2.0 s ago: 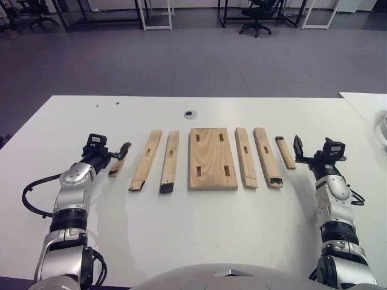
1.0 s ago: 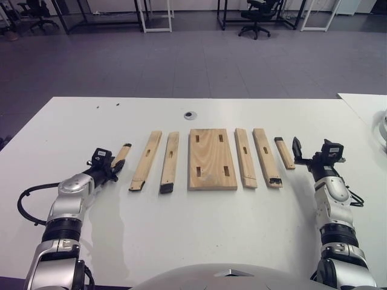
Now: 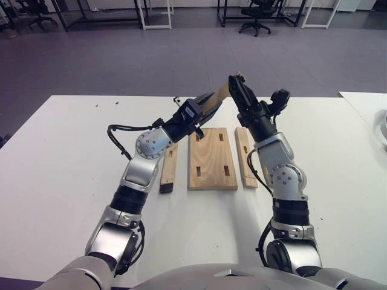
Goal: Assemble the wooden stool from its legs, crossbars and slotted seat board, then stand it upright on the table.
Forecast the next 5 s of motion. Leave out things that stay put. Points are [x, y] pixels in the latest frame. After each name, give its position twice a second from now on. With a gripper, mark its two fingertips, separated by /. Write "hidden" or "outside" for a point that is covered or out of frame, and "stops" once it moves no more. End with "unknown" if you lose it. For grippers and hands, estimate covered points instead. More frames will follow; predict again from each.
short wooden crossbar: [220, 95] [238, 108] [256, 120] [268, 140] [264, 138] [256, 137] [253, 139] [256, 137] [252, 140] [261, 122] [247, 119]
slotted wooden leg: [246, 157] [246, 157] [246, 157] [246, 157] [247, 157] [248, 158] [249, 157] [250, 156] [249, 158] [252, 140] [232, 133]
left gripper: [213, 92]/[222, 101] [194, 90]/[206, 99] [175, 87]/[189, 96] [148, 91]/[164, 94] [152, 95]/[168, 99] [153, 100]/[169, 104] [155, 102]/[170, 107] [155, 103]/[170, 108] [157, 103]/[172, 108] [169, 106]/[185, 109] [183, 101]/[199, 101]
right gripper: [230, 76]/[238, 76] [247, 90]/[255, 90] [264, 103]/[272, 105] [276, 124]/[284, 127] [270, 122]/[278, 124] [256, 121]/[264, 121] [247, 128]/[257, 127] [239, 147]/[258, 144] [241, 156]/[257, 151] [246, 140]/[261, 137] [228, 136]/[244, 131]

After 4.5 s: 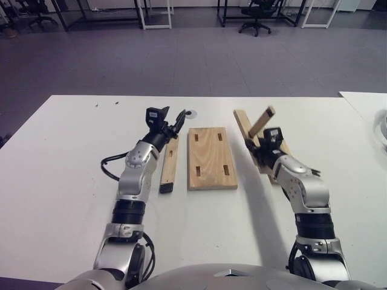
short wooden crossbar: [261, 122] [247, 119] [233, 117] [209, 131] [190, 143] [189, 146] [188, 148] [187, 147] [189, 149] [195, 149] [205, 150]
slotted wooden leg: [252, 140] [232, 133] [212, 125] [185, 137] [163, 146] [159, 145] [158, 144] [157, 144] [159, 142] [166, 142] [176, 144]
slotted wooden leg with black tip: [170, 161] [170, 161] [170, 161] [170, 161] [170, 162] [170, 163] [169, 163] [167, 162] [162, 160] stops
slotted wooden seat board: [211, 158] [211, 158] [211, 158] [211, 159] [210, 159] [201, 159] [199, 160] [197, 159] [193, 156] [197, 156] [203, 157]
left gripper: [169, 106]/[185, 109] [183, 101]/[199, 101] [197, 95]/[212, 93] [167, 112]/[182, 108] [143, 124]/[157, 120] [143, 121]/[157, 118] [144, 121]/[158, 118] [143, 121]/[157, 118] [150, 118]/[163, 116] [159, 111]/[173, 110] [148, 70]/[174, 69]
right gripper: [246, 140]/[261, 137] [228, 136]/[244, 131] [210, 132]/[227, 126] [224, 154]/[240, 146] [233, 171]/[248, 162] [221, 170]/[234, 160] [226, 163]/[240, 154] [226, 161]/[240, 153] [224, 160]/[238, 152] [223, 161]/[237, 153] [239, 149]/[256, 141]

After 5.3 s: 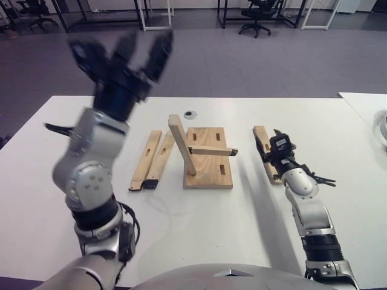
slotted wooden leg: [183, 146] [183, 146] [183, 146] [183, 146] [183, 146] [183, 146] [183, 146] [183, 146] [186, 147] [190, 148] [191, 149]
slotted wooden leg with black tip: [161, 158] [161, 158] [162, 159] [163, 143] [198, 71] [230, 36] [244, 51] [273, 149] [268, 146] [263, 144] [258, 143]
left gripper: [134, 31]/[171, 30] [145, 106]/[173, 109] [156, 153]/[173, 159] [158, 140]/[170, 146] [185, 73]/[198, 85] [211, 40]/[224, 58] [220, 43]/[230, 66] [158, 60]/[185, 77] [168, 63]/[195, 80] [178, 66]/[205, 83] [202, 80]/[222, 98]
right gripper: [256, 136]/[275, 129] [264, 134]/[284, 130] [269, 134]/[288, 130] [280, 119]/[299, 118] [274, 43]/[288, 43] [259, 0]/[271, 0] [268, 10]/[280, 10] [293, 126]/[304, 128] [283, 121]/[295, 123] [272, 117]/[287, 117] [264, 113]/[280, 113]

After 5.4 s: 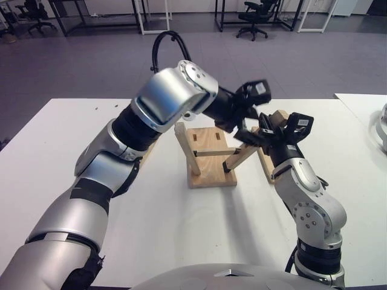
short wooden crossbar: [218, 152] [215, 152] [213, 147] [212, 144] [213, 142] [212, 142] [214, 143] stops
slotted wooden leg: [188, 150] [186, 149] [184, 146] [183, 144] stops
slotted wooden leg with black tip: [255, 143] [254, 144] [252, 143] [248, 141] [244, 138] [243, 138] [246, 137] stops
left gripper: [266, 123]/[259, 144] [229, 140]/[230, 154] [225, 142]/[224, 152] [224, 137]/[224, 147] [225, 131]/[226, 142] [228, 125]/[229, 139] [172, 80]/[184, 87] [140, 94]/[159, 94] [141, 116]/[160, 114] [137, 106]/[154, 101] [157, 74]/[174, 70]
right gripper: [261, 113]/[277, 114] [261, 115]/[276, 116] [260, 115]/[275, 116] [254, 113]/[269, 114] [245, 111]/[261, 110] [243, 111]/[259, 109] [240, 120]/[260, 116] [234, 128]/[262, 122] [235, 119]/[266, 114] [240, 103]/[272, 98] [270, 67]/[294, 76]

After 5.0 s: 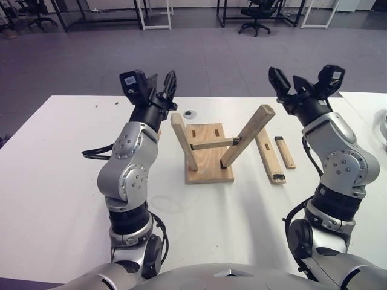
short wooden crossbar: [215, 144] [217, 145] [218, 147] [215, 146] [215, 145] [201, 152] [179, 164] [171, 160] [173, 144] [189, 129] [210, 118]
slotted wooden leg: [185, 143] [188, 144] [191, 147] [187, 146] [187, 145] [175, 145] [156, 148] [158, 140] [175, 125] [205, 116] [234, 116]
slotted wooden leg with black tip: [247, 137] [247, 139] [247, 141] [243, 139] [244, 138] [228, 151] [202, 174] [182, 173] [166, 158] [168, 134] [186, 112]
slotted wooden seat board: [208, 153] [209, 154] [209, 155] [207, 154] [207, 152] [204, 158] [197, 171] [197, 175] [201, 173] [204, 171] [203, 168]
left gripper: [157, 74]/[174, 70] [168, 74]/[185, 72] [174, 74]/[190, 72] [181, 68]/[197, 70] [149, 58]/[163, 60] [128, 76]/[140, 79] [133, 124]/[143, 134] [141, 148]/[149, 161] [151, 156]/[156, 170] [165, 152]/[172, 164] [173, 143]/[187, 148]
right gripper: [270, 67]/[294, 76] [257, 82]/[281, 86] [252, 86]/[280, 88] [246, 80]/[268, 83] [264, 62]/[279, 64] [265, 76]/[278, 74] [246, 122]/[263, 113] [239, 140]/[258, 128] [241, 141]/[258, 125] [237, 150]/[253, 133] [241, 150]/[261, 138]

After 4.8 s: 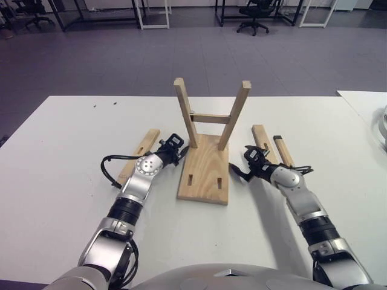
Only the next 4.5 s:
short wooden crossbar: [285, 153] hidden [287, 153] [275, 130] [240, 76] [197, 64] [143, 116] [127, 135] [130, 137] [131, 135]
left gripper: [177, 140]/[189, 146] [168, 147]/[183, 151] [178, 150]/[191, 152] [168, 109]/[183, 111] [192, 45]/[205, 46] [187, 34]/[197, 33] [136, 100]/[144, 101] [121, 122]/[128, 123] [126, 125]/[133, 126] [128, 125]/[134, 126]
right gripper: [229, 163]/[246, 146] [258, 131]/[284, 126] [281, 154]/[299, 154] [274, 140]/[286, 136] [243, 94]/[256, 83] [233, 84]/[249, 71] [258, 126]/[274, 118] [262, 144]/[278, 137] stops

